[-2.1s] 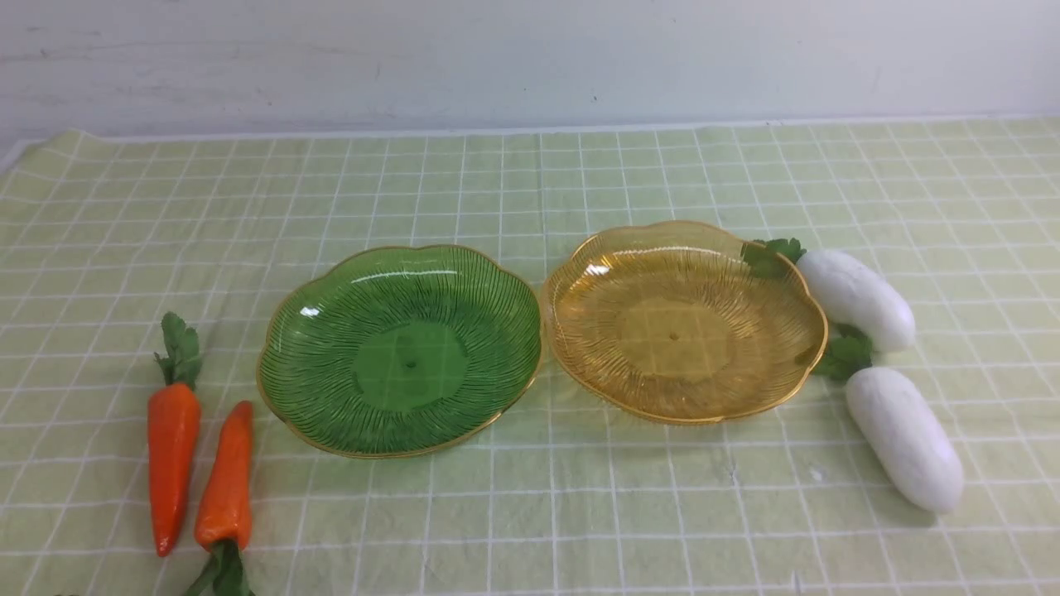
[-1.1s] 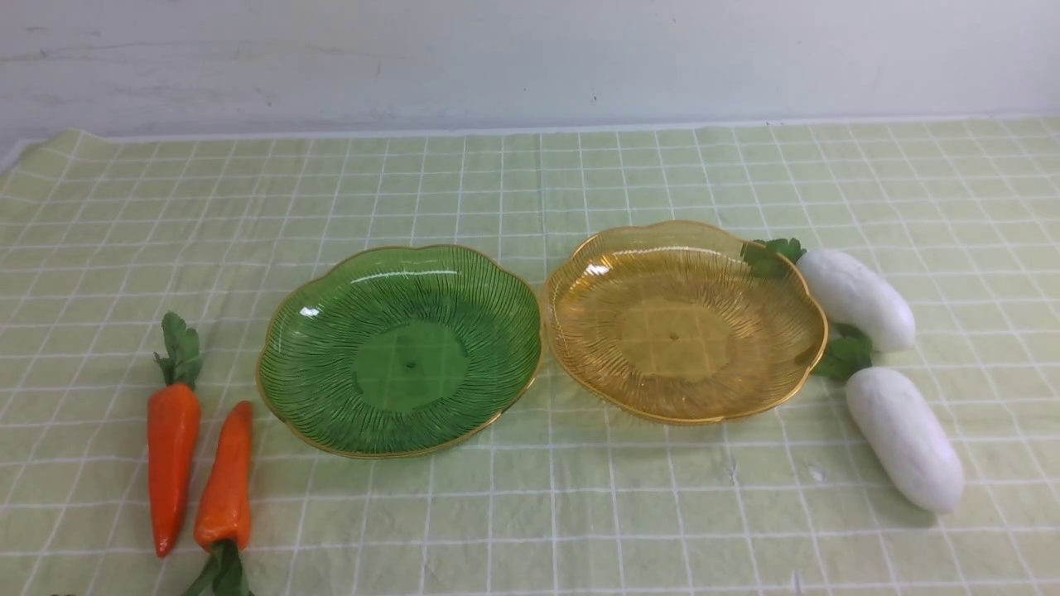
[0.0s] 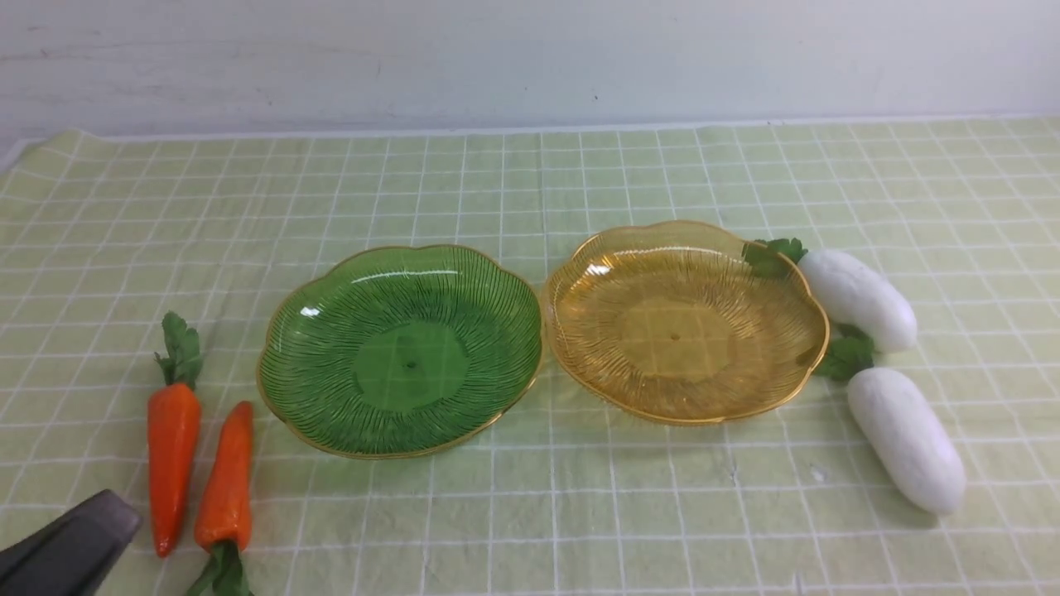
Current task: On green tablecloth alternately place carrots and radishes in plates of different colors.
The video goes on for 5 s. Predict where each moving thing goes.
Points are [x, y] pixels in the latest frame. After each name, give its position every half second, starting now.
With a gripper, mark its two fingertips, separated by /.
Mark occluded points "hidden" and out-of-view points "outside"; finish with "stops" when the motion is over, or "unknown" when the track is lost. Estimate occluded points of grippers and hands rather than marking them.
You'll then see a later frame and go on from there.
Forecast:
white radish: [899, 430] [899, 430] [899, 430] [899, 430] [894, 429] [878, 339] [743, 303] [674, 307] [659, 326] stops
white radish: [848, 295] [848, 295] [848, 295] [848, 295] [848, 295] [848, 295] [848, 295] [848, 295] [848, 295] [849, 291] [839, 219]
robot's left gripper: [115, 508]/[115, 508] outside outside outside stops
robot's right gripper: outside [1022, 554]/[1022, 554] [933, 431]/[948, 430] [893, 420]/[965, 403] [881, 475]/[935, 463] [865, 378]/[918, 374] [701, 302]/[741, 298] [692, 280]/[749, 273] [845, 261]/[901, 243] [838, 329]/[885, 311] [869, 240]/[905, 225]

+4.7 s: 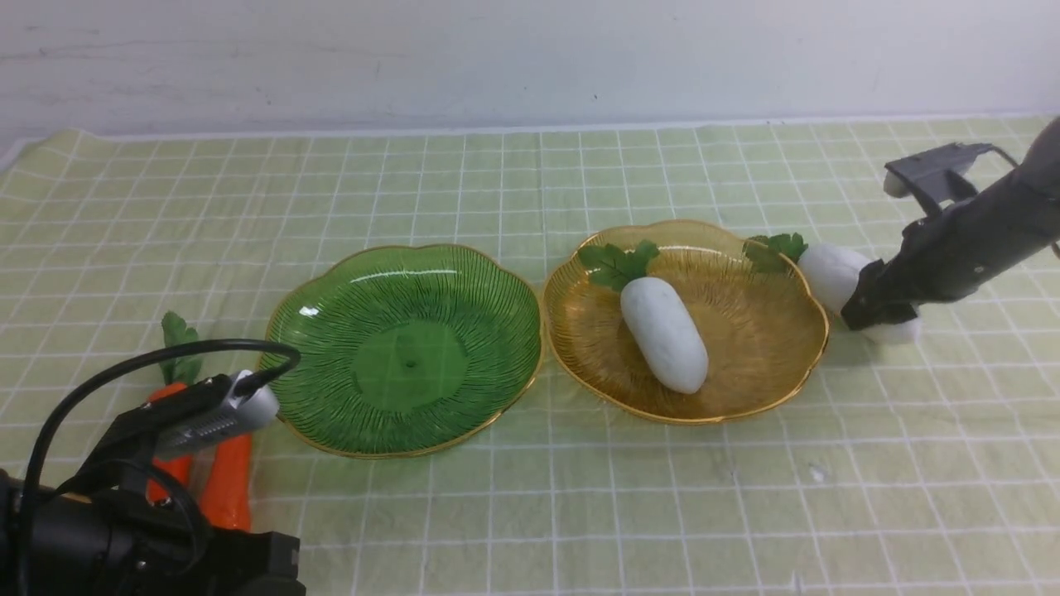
white radish: [850, 290] [831, 172] [739, 260] [720, 328] [709, 328] stops
orange carrot: [225, 500] [225, 500] [225, 500] [225, 500] [225, 500] [225, 500] [225, 486] [223, 416] [261, 356] [417, 345] [422, 363]
robot's left gripper: outside outside [293, 591]/[293, 591] outside [252, 569]/[291, 560] [158, 478]/[216, 463] [191, 513]/[245, 497] [176, 528]/[220, 521] [291, 362]/[332, 354] [394, 371]/[450, 361] [249, 251]/[317, 263]
robot's right gripper: [852, 320]/[887, 304] [830, 203]/[868, 202] [740, 276]/[781, 276] [749, 254]/[804, 263] [909, 242]/[982, 236] outside outside outside outside stops

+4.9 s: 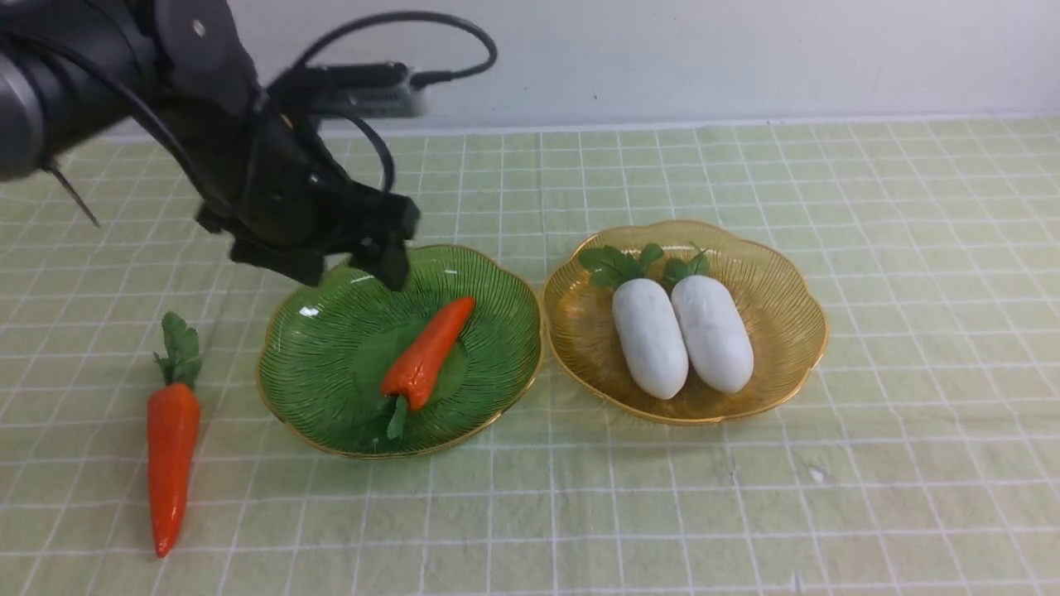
orange carrot: [172, 439] [172, 439] [172, 439] [141, 342] [252, 279] [369, 332] [394, 344] stops
robot's left gripper: [314, 269]/[383, 275] [39, 395]/[108, 395] [138, 451]/[204, 445] [95, 419]/[129, 421] [271, 298]/[301, 303] [309, 316]/[369, 328] [301, 324]/[363, 337] [322, 328]/[339, 332] [304, 272]/[304, 272] [259, 141]/[259, 141] outside

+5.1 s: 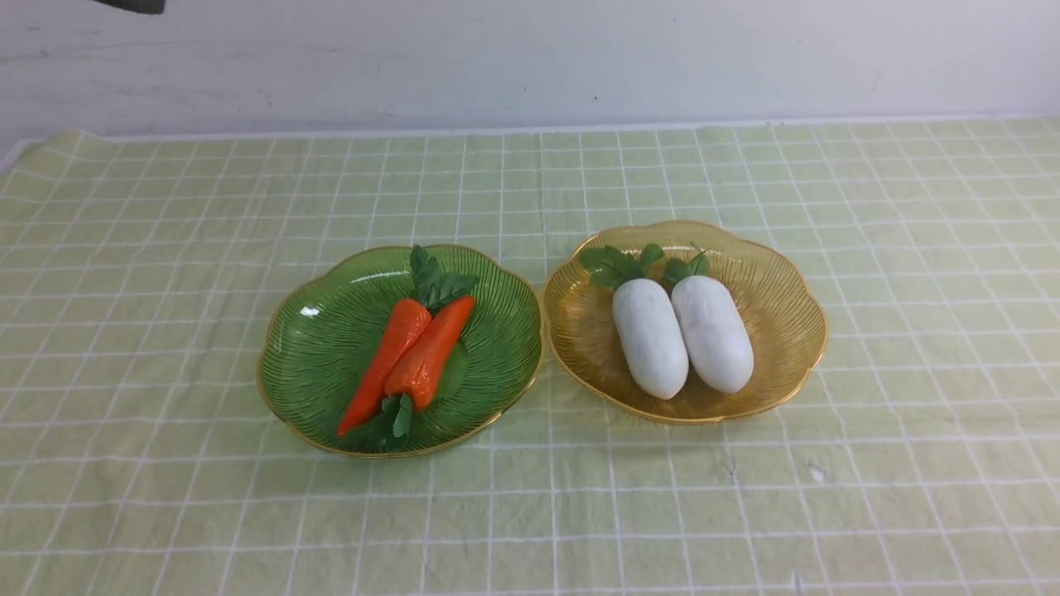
robot's left gripper: outside outside outside outside outside [65, 556]/[65, 556] outside outside outside outside outside

